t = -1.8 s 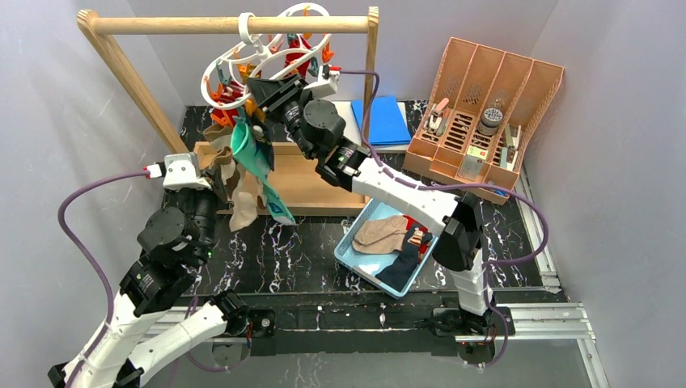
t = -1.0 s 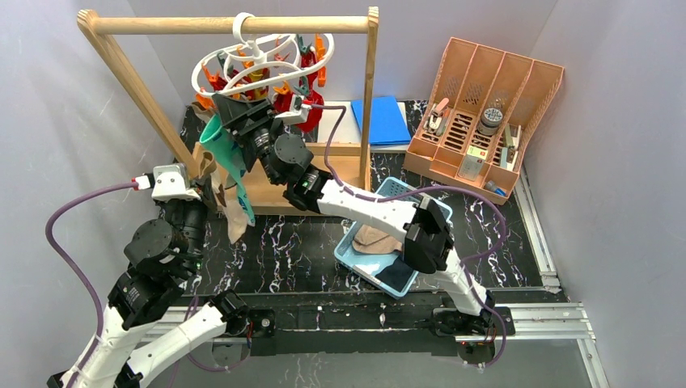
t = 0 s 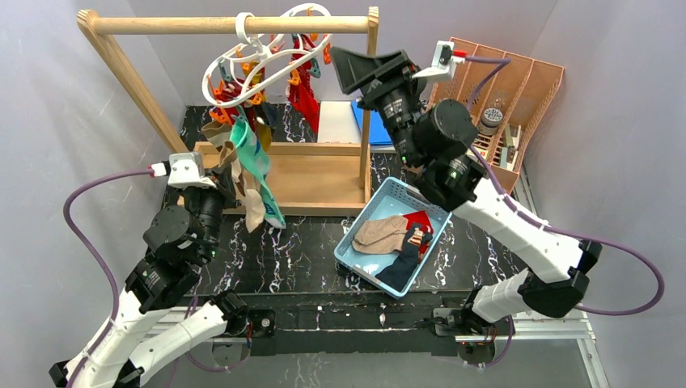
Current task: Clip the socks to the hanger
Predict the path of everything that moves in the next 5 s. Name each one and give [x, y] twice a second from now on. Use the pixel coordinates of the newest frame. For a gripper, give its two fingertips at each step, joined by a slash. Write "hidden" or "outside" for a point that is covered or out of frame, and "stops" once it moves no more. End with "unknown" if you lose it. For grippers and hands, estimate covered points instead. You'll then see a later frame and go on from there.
beige and brown striped sock: [242, 182] [250, 179] [251, 175] [245, 174] [240, 174] [239, 174] [230, 178] [219, 184] [219, 185] [224, 181] [225, 179]
teal sock: [255, 169] [264, 171] [264, 169] [264, 170] [265, 170] [259, 169] [239, 163] [234, 161] [248, 167] [258, 170] [272, 173]
plain red sock: [303, 103] [294, 117] [301, 105] [301, 107] [300, 110] [298, 112] [284, 124] [267, 130] [290, 108] stops
red sock with white snowflake pattern: [301, 73] [286, 75] [287, 71] [288, 72] [288, 73] [293, 73] [298, 82] [300, 87] [297, 77] [282, 72] [273, 73]
dark navy sock: [260, 137] [276, 134] [283, 141] [279, 140] [275, 139] [270, 139] [256, 141] [258, 142] [261, 140] [270, 140] [277, 139]
mustard yellow sock: [257, 116] [252, 107] [254, 107] [254, 107] [254, 107] [252, 110] [250, 105] [254, 98] [253, 103] [248, 112] [246, 122]
robot's left gripper: [226, 162]/[229, 162] [236, 152]/[239, 152] [232, 145]/[235, 144] [224, 145]/[227, 145] [220, 147]/[223, 147] [220, 149]/[223, 148] [209, 154]/[212, 154] [197, 158]/[200, 158] [199, 158]/[202, 157] [209, 154]/[211, 154] [209, 153]/[212, 153]
robot's right gripper: [332, 49]/[349, 60] [314, 64]/[331, 74] [300, 60]/[315, 71] [302, 51]/[311, 62] [298, 49]/[304, 55] [299, 54]/[300, 55] [277, 80]/[277, 81] [254, 104]/[254, 104] [279, 92]/[293, 100] [295, 48]/[309, 60] [281, 55]/[295, 67]

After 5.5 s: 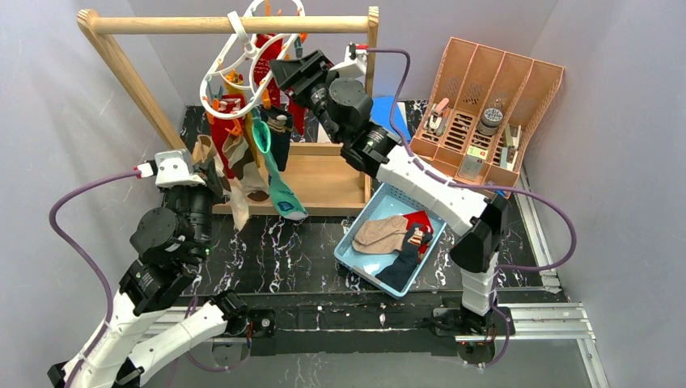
beige and brown striped sock: [224, 181] [307, 215] [361, 237] [373, 241] stops
teal sock: [274, 173] [273, 173] [272, 174] [272, 174] [272, 174] [272, 174] [273, 174] [274, 174] [273, 173] [256, 169] [250, 164]
red sock with white snowflake pattern: [269, 72] [270, 73] [271, 73] [271, 73] [271, 73] [271, 73] [271, 73] [271, 73] [273, 73] [287, 73] [298, 75]
mustard yellow sock: [248, 124] [248, 124] [248, 124] [248, 124] [248, 124] [248, 124] [248, 124] [248, 124] [248, 123] [250, 110] [258, 106]
robot's left gripper: [209, 156]/[212, 156] [296, 190]/[297, 192] [372, 207]/[373, 208] [370, 194]/[396, 217] [235, 162]/[253, 155] [264, 147]/[288, 134] [291, 183]/[310, 170] [244, 155]/[250, 140] [259, 133]/[268, 117] [229, 116]/[228, 99] [223, 101]/[222, 92]
robot's right gripper: [273, 62]/[289, 73] [382, 107]/[405, 110] [401, 153]/[430, 151] [429, 154]/[458, 154] [376, 159]/[401, 149] [348, 159]/[370, 148] [371, 156]/[392, 144] [349, 159]/[370, 146] [334, 156]/[353, 141] [332, 157]/[350, 141] [329, 148]/[348, 133]

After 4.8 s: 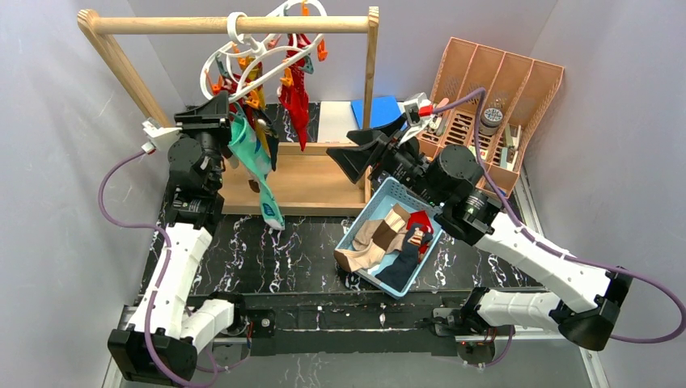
white round clip hanger: [263, 56] [263, 56] [264, 56] [265, 58] [265, 59] [263, 58] [261, 58] [261, 59] [257, 62] [252, 64] [249, 65]
teal sock: [253, 166] [247, 162] [243, 159] [243, 158] [242, 156] [240, 153] [238, 151] [237, 152] [234, 149] [226, 136] [223, 128]
plain red sock: [296, 111] [293, 116] [292, 120] [292, 124] [290, 128] [285, 129] [281, 130] [282, 132] [272, 136] [262, 136] [261, 140]
red sock with white snowflake pattern: [296, 73] [300, 78] [303, 82] [307, 87] [310, 92] [309, 94] [309, 97] [316, 102] [313, 110] [308, 116] [305, 118]
dark navy sock: [267, 138] [264, 138] [262, 137] [263, 137] [263, 135] [259, 132] [255, 129] [252, 128] [246, 129] [235, 123] [231, 124]
mustard yellow sock: [256, 107] [260, 104] [263, 102] [264, 101] [264, 100] [260, 97] [256, 94] [266, 89] [267, 90] [266, 94] [265, 96]
robot's left gripper: [222, 100]/[221, 91] [215, 89]/[213, 81] [214, 88]/[212, 80] [213, 86]/[210, 78] [213, 85]/[210, 77] [211, 96]/[203, 73] [210, 103]/[201, 82] [223, 98]/[216, 78] [234, 89]/[227, 72] [239, 81]/[233, 68] [235, 73]/[232, 67]
robot's right gripper: [328, 147]/[348, 132] [327, 103]/[345, 106] [323, 60]/[338, 68] [326, 48]/[338, 57] [325, 48]/[331, 54] [324, 52]/[326, 54] [318, 67]/[319, 69] [313, 74]/[314, 76] [301, 85]/[302, 88] [288, 96]/[290, 99] [281, 99]/[282, 102]

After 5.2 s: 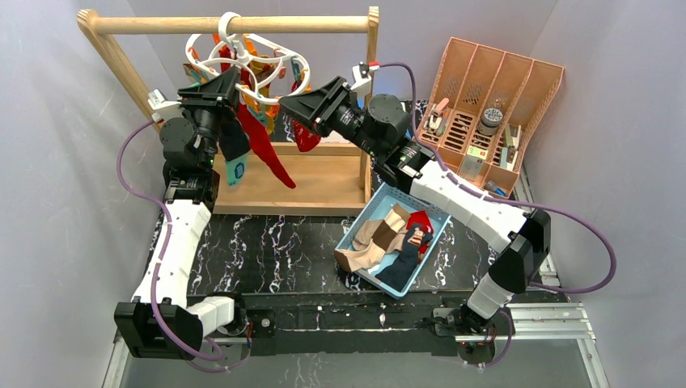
teal sock: [224, 130] [224, 132] [222, 126] [224, 133] [221, 126] [221, 126] [222, 127] [223, 135] [225, 124] [225, 116] [231, 107]
plain red sock: [262, 144] [260, 137] [262, 138] [259, 136] [265, 144] [262, 142] [259, 140] [262, 143] [253, 142] [249, 151] [236, 152]
red sock with white snowflake pattern: [304, 119] [304, 118] [305, 115] [304, 117] [309, 122] [308, 124] [307, 125] [309, 122] [301, 126] [296, 134] [281, 140]
dark navy sock: [232, 130] [235, 129] [236, 123] [236, 127] [238, 124] [236, 125] [235, 125] [237, 125] [232, 124] [224, 109] [219, 104]
robot's left gripper: [235, 72]/[233, 67] [238, 70]/[236, 66] [239, 68]/[237, 64] [239, 69]/[237, 65] [240, 70]/[238, 66] [240, 70]/[238, 66] [239, 71]/[236, 67] [239, 80]/[232, 66] [217, 87]/[218, 70] [195, 99]/[202, 80] [182, 107]/[193, 87]
robot's right gripper: [281, 99]/[284, 106] [336, 66]/[340, 78] [324, 62]/[328, 73] [312, 67]/[316, 78] [318, 90]/[323, 100] [311, 72]/[317, 82] [305, 80]/[311, 88] [305, 82]/[307, 86] [295, 90]/[296, 93] [272, 107]/[274, 109] [250, 113]/[252, 115]

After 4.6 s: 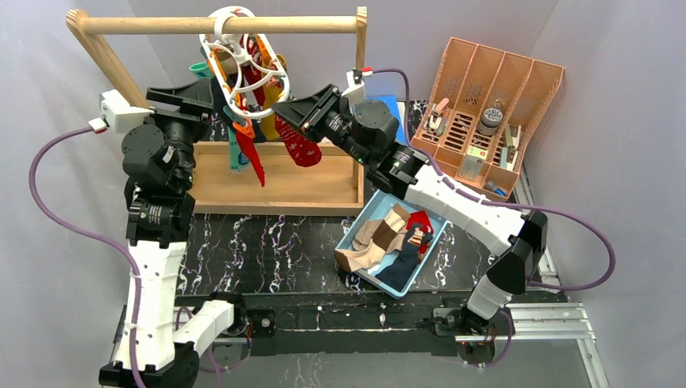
teal sock: [225, 116] [231, 105] [228, 112] [226, 115] [224, 119] [225, 116] [223, 116] [220, 119] [220, 124] [227, 134] [222, 130]
plain red sock: [249, 152] [234, 152] [231, 148] [236, 155] [238, 151] [238, 152] [237, 149] [234, 144] [232, 140] stops
red sock with white snowflake pattern: [296, 135] [279, 141] [277, 137] [284, 133] [287, 127] [286, 131] [285, 134] [284, 136] [282, 138] stops
dark navy sock: [223, 107] [219, 103] [220, 108] [220, 112] [222, 114] [223, 113] [228, 115] [235, 118] [241, 123] stops
robot's left gripper: [196, 99]/[203, 79] [183, 107]/[193, 86] [172, 112]/[186, 90] [168, 114]/[182, 92] [162, 120]/[177, 96] [163, 124]/[179, 100] [163, 126]/[178, 102] [160, 139]/[178, 116] [171, 205]/[197, 183] [234, 241]/[252, 218] [232, 242]/[250, 221]
robot's right gripper: [273, 106]/[275, 109] [251, 113]/[253, 115] [246, 105]/[251, 111] [244, 99]/[251, 108] [243, 104]/[251, 113] [243, 103]/[252, 114] [250, 105]/[260, 117] [282, 138]/[293, 145] [365, 192]/[386, 190] [398, 211]/[417, 219] [387, 214]/[401, 219]

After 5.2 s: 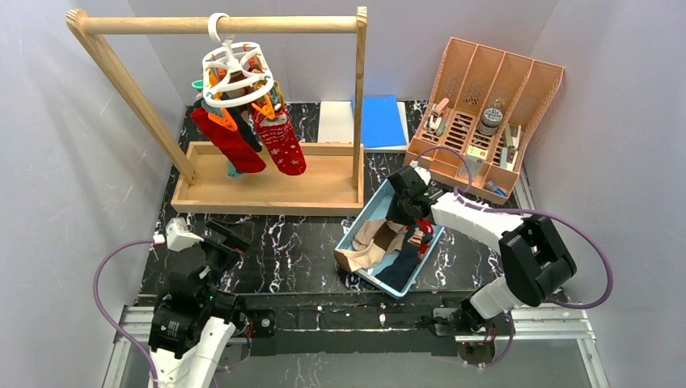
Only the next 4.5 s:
beige and brown striped sock: [373, 241] [378, 233] [381, 250] [377, 254] [370, 241] [358, 242] [347, 253] [348, 255] [345, 256] [341, 255]
robot's left gripper: [232, 242]/[250, 221] [241, 234]/[261, 217] [271, 196]/[282, 209] [275, 183]/[280, 219] [290, 191]/[296, 226] [303, 191]/[312, 221] [305, 195]/[310, 230] [307, 208]/[308, 247] [306, 208]/[307, 246] [307, 221]/[307, 237]
robot's right gripper: [389, 217]/[394, 219] [398, 198]/[398, 198] [390, 232]/[390, 232] [382, 226]/[382, 226] [370, 217]/[370, 217] [350, 224]/[350, 224] [348, 232]/[348, 232] [348, 232]/[348, 232] [345, 236]/[345, 236] [338, 236]/[338, 236]

